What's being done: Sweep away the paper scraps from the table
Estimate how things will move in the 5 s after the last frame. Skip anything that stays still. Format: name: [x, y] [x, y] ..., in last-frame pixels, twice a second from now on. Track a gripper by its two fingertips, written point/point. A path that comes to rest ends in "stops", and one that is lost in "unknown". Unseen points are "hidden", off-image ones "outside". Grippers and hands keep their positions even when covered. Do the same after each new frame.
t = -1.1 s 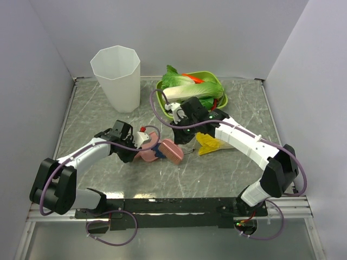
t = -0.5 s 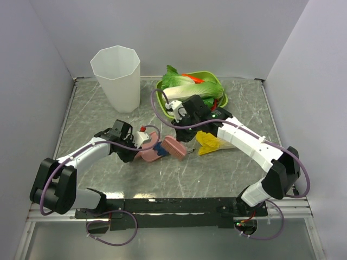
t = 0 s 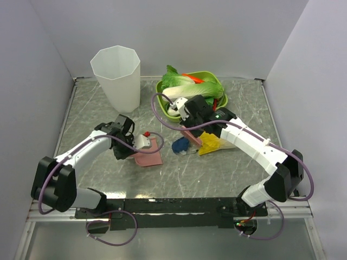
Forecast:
pink dustpan: [145, 153] [153, 154] [159, 151] [159, 144] [159, 139] [163, 139] [163, 132] [165, 107] [162, 74] [126, 46] [93, 35]
pink hand brush: [192, 134] [185, 142] [179, 145] [179, 141] [181, 136] [183, 130] [207, 112] [251, 104] [261, 126] [254, 129] [251, 131]
crumpled blue paper scrap: [181, 145] [173, 147] [165, 147] [163, 143] [163, 139] [163, 140] [162, 134] [163, 110] [161, 77] [128, 51] [95, 39]
small grey-white paper scrap: [188, 152] [179, 156] [171, 156] [170, 151] [169, 147] [167, 146] [166, 141] [168, 118] [168, 87] [136, 59] [110, 49]
robot's left gripper: [124, 155]/[125, 158] [130, 153]/[131, 157] [139, 151]/[140, 154] [143, 150]/[146, 153] [144, 149]/[146, 152] [144, 150]/[146, 153] [141, 145]/[143, 148] [143, 124]/[145, 127] [142, 94]/[145, 97] [111, 67]/[115, 70] [71, 55]/[75, 59]
robot's right gripper: [192, 131]/[193, 130] [188, 136]/[188, 136] [177, 139]/[177, 139] [181, 136]/[181, 135] [183, 133]/[184, 133] [181, 129]/[182, 128] [208, 106]/[209, 105] [256, 99]/[257, 99] [267, 121]/[268, 122] [260, 126]/[261, 127] [258, 126]/[259, 127]

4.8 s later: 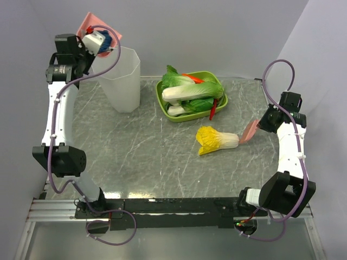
pink dustpan: [97, 36] [89, 34] [91, 38] [98, 33] [132, 63] [155, 129] [150, 144] [146, 151] stops
pink hand brush: [252, 131] [251, 132] [251, 132] [251, 132] [253, 126] [261, 122] [261, 142] [260, 152] [258, 154] stops
crumpled blue paper scrap: [102, 42] [87, 37] hidden hidden hidden hidden hidden hidden hidden hidden hidden
robot's left gripper: [83, 60]/[87, 63] [66, 48]/[69, 52] [69, 45]/[70, 49] [69, 35]/[71, 39] [110, 72]/[113, 77] [132, 143]/[132, 147] [128, 153]/[129, 157] [126, 154]/[129, 160] [126, 144]/[132, 158] [129, 123]/[140, 137] [112, 97]/[130, 105]
robot's right gripper: [259, 126]/[259, 126] [257, 127]/[258, 128] [257, 128]/[258, 129] [257, 128]/[258, 129] [259, 121]/[260, 121] [265, 117]/[266, 117] [263, 135]/[264, 135] [261, 146]/[261, 145] [245, 156]/[258, 147] [244, 130]/[263, 127] [258, 97]/[280, 100]

